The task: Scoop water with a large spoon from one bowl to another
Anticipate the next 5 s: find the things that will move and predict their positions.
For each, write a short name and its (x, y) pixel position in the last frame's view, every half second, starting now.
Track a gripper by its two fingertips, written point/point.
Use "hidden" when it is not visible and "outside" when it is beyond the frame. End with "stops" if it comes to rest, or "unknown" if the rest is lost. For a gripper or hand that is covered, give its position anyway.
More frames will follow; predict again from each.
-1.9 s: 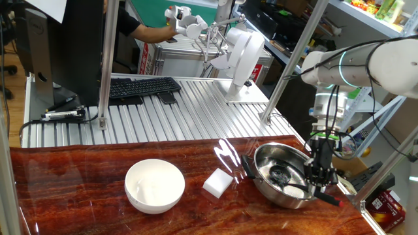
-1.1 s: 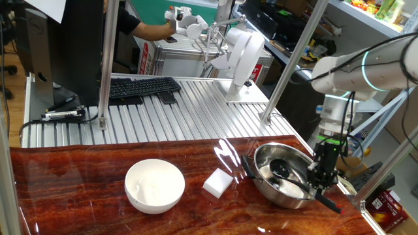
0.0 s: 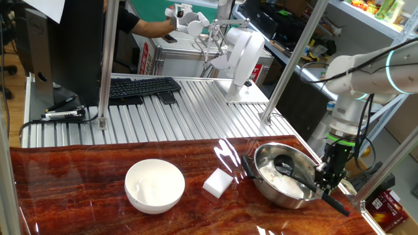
black ladle with red tip: (309, 185) (309, 181) (310, 179) (311, 180) (312, 181) (313, 180) (314, 179) (315, 179) (315, 178) (315, 179) (312, 181)
gripper: (317, 198)/(321, 198) (318, 196)/(322, 195) (319, 192)/(323, 191) (320, 192)/(324, 192) (320, 191)/(325, 191) (321, 190)/(326, 190) (322, 190)/(327, 190) (323, 189)/(328, 188) (324, 187)/(329, 187) (323, 189)/(328, 189) (319, 190)/(324, 190)

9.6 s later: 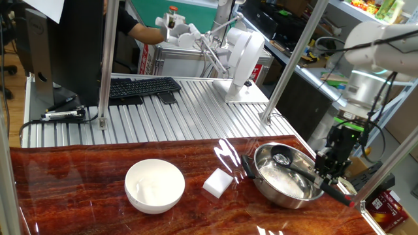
black ladle with red tip: (310, 176) (310, 176) (310, 176) (309, 175) (305, 172) (301, 166) (299, 162) (288, 149) (282, 146) (277, 143) (273, 141)
gripper: (315, 188)/(320, 189) (315, 188)/(319, 189) (315, 188)/(319, 189) (315, 188)/(319, 189) (311, 184)/(316, 184) (306, 174)/(312, 175) (304, 169)/(309, 170) (294, 157)/(300, 158) (287, 153)/(293, 154) (281, 149)/(286, 150) (275, 143)/(280, 144)

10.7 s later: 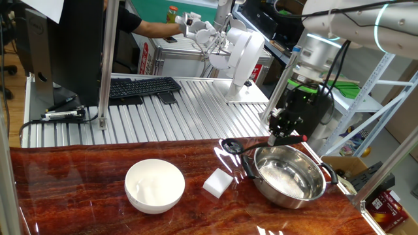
black ladle with red tip: (262, 144) (257, 147) (253, 150) (249, 152) (245, 152) (239, 152) (234, 153) (231, 153) (223, 156) (215, 160) (209, 162)
gripper: (269, 146)/(273, 146) (265, 143)/(270, 143) (262, 146)/(266, 147) (257, 146)/(262, 146) (254, 148)/(258, 149) (247, 145)/(252, 146) (242, 145)/(247, 146) (237, 146)/(243, 147) (228, 148)/(235, 149) (219, 152)/(226, 153) (211, 158)/(218, 159)

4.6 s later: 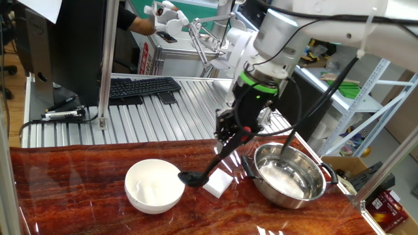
black ladle with red tip: (213, 161) (208, 163) (204, 165) (203, 165) (202, 164) (202, 164) (202, 164) (201, 164) (201, 164) (200, 164) (195, 159)
gripper: (217, 153)/(224, 154) (210, 158)/(217, 160) (207, 158)/(214, 160) (207, 158)/(214, 160) (208, 159)/(215, 161) (208, 158)/(214, 160) (207, 158)/(214, 159) (208, 159)/(214, 160) (207, 158)/(214, 159) (206, 158)/(213, 159) (200, 152)/(207, 153)

